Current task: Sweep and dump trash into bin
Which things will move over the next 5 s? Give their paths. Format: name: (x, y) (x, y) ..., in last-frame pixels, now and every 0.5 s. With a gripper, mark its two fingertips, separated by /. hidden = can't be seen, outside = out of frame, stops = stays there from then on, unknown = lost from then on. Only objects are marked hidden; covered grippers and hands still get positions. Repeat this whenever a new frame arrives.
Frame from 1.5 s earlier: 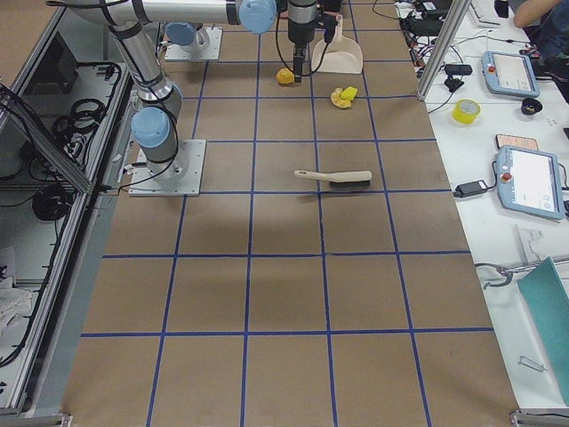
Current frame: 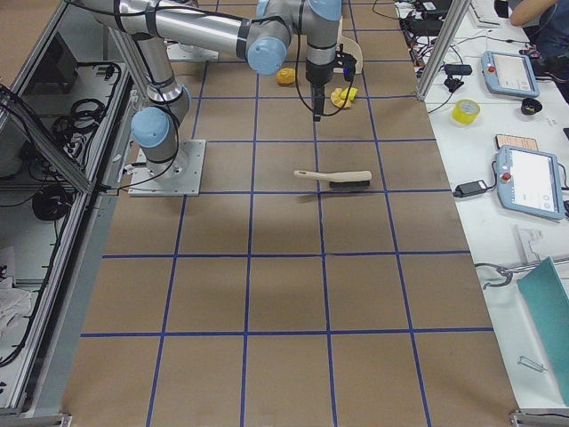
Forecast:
beige hand brush with black bristles: (338, 179) (338, 179) (338, 179) (338, 179) (338, 179) (338, 179) (338, 176) (339, 167) (341, 140) (334, 120) (331, 107)
robot's left gripper: outside outside outside/(325, 3) (343, 9)/(326, 13) (352, 17)/(334, 20) (348, 22)/(330, 24) (348, 21)/(331, 23) (349, 23)/(331, 25) (346, 27)/(329, 28) (341, 30)/(334, 31) (341, 30)/(335, 31)
robot's right gripper: (316, 106)/(318, 124) (323, 137)/(327, 156) (318, 155)/(322, 175) (313, 166)/(316, 186) (310, 169)/(312, 186) (308, 173)/(309, 184) (305, 175)/(305, 180) (309, 164)/(310, 170) (311, 132)/(311, 137) (303, 107)/(303, 112) (302, 100)/(302, 105)

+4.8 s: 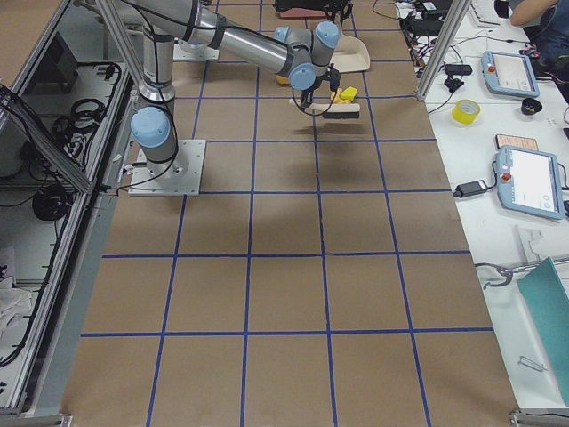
beige hand brush with black bristles: (331, 109) (332, 103) (333, 97) (335, 90) (339, 82) (342, 74) (337, 72) (320, 75) (303, 79) (288, 82) (278, 81)
beige dustpan: (345, 53) (345, 55) (345, 56) (345, 57) (344, 58) (344, 58) (339, 57) (328, 55) (316, 53) (307, 52) (303, 52)
yellow sponge piece: (349, 93) (348, 88) (346, 84) (346, 78) (349, 65) (350, 58) (346, 57) (336, 55) (325, 53) (316, 52) (312, 52)
curved yellow croissant: (340, 99) (338, 94) (336, 89) (334, 85) hidden hidden (345, 64) (334, 62) (323, 61) (314, 61) (310, 61)
robot's left gripper: (341, 30)/(335, 31) (341, 31)/(335, 32) (342, 31)/(335, 32) (342, 32)/(335, 33) (341, 33)/(335, 33) (342, 33)/(335, 34) (341, 33)/(334, 33) (334, 28)/(328, 29) (319, 28)/(313, 29) (309, 27)/(302, 27) (305, 28)/(299, 28)
robot's right gripper: (301, 102)/(301, 107) (303, 98)/(303, 102) (302, 95)/(302, 100) (309, 86)/(309, 91) (314, 74)/(313, 78) (318, 63)/(316, 67) (319, 55)/(318, 59) (313, 52)/(312, 56) (282, 63)/(281, 67) (259, 73)/(258, 77) (251, 75)/(250, 79)

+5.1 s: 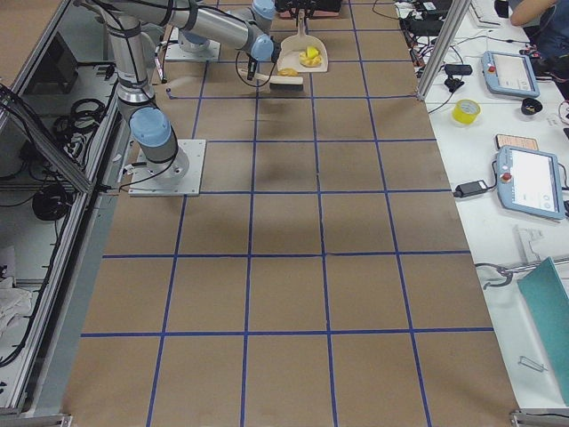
beige hand brush with black bristles: (276, 81) (283, 74) (289, 67) (295, 59) (311, 76) (329, 95) (345, 115) (348, 146) (348, 160) (347, 168) (347, 175)
beige dustpan: (302, 52) (303, 52) (303, 51) (304, 51) hidden hidden hidden (319, 32) hidden hidden hidden
round orange bun: (288, 74) (290, 67) (292, 60) (294, 53) hidden hidden hidden (309, 44) hidden hidden hidden
yellow sponge piece: (312, 52) (313, 51) (313, 50) (314, 49) hidden hidden hidden (326, 30) hidden hidden hidden
curved yellow croissant: (309, 61) (310, 59) (310, 57) (310, 54) hidden hidden hidden (327, 41) hidden hidden hidden
robot's left gripper: (305, 28)/(298, 28) (305, 28)/(298, 28) (305, 27)/(299, 28) (306, 25)/(300, 25) (310, 18)/(303, 19) (311, 12)/(305, 13) (311, 11)/(305, 12) (313, 9)/(306, 10) outside outside outside
robot's right gripper: (251, 75)/(250, 80) (256, 67)/(255, 72) (268, 55)/(267, 59) (271, 53)/(270, 57) (279, 53)/(279, 57) (301, 75)/(300, 80) (312, 110)/(312, 116) (316, 143)/(316, 148) (317, 160)/(317, 166) (316, 170)/(316, 175) (316, 170)/(316, 176)

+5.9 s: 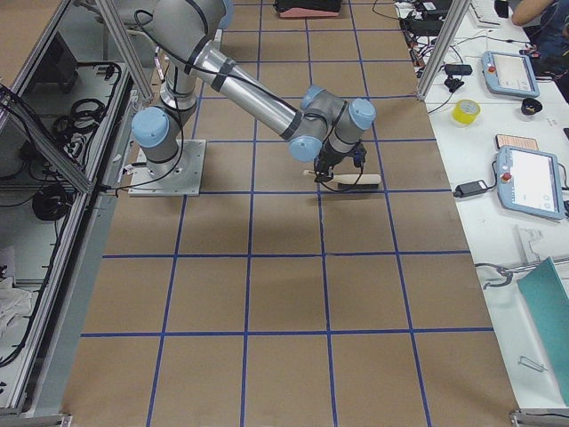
beige dustpan: hidden hidden hidden hidden hidden hidden (341, 16) (342, 34) (339, 43) (338, 48) (338, 51)
robot's left gripper: outside outside outside outside outside outside outside (346, 3)/(339, 3) (341, 13)/(334, 14) (342, 16)/(334, 16) (344, 16)/(327, 17)
robot's right gripper: (316, 173)/(316, 180) (317, 168)/(318, 184) (319, 165)/(319, 182) (321, 151)/(322, 171) (319, 118)/(320, 137) (310, 79)/(310, 96) (304, 65)/(305, 81) stops

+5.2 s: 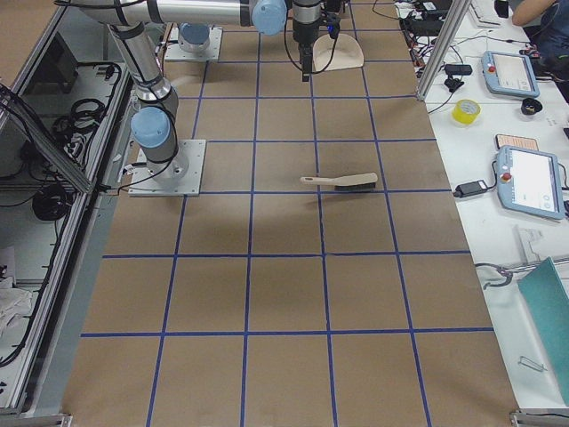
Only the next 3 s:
robot's left gripper: (344, 15)/(327, 17) (344, 11)/(326, 13) outside/(324, 1) outside outside outside outside

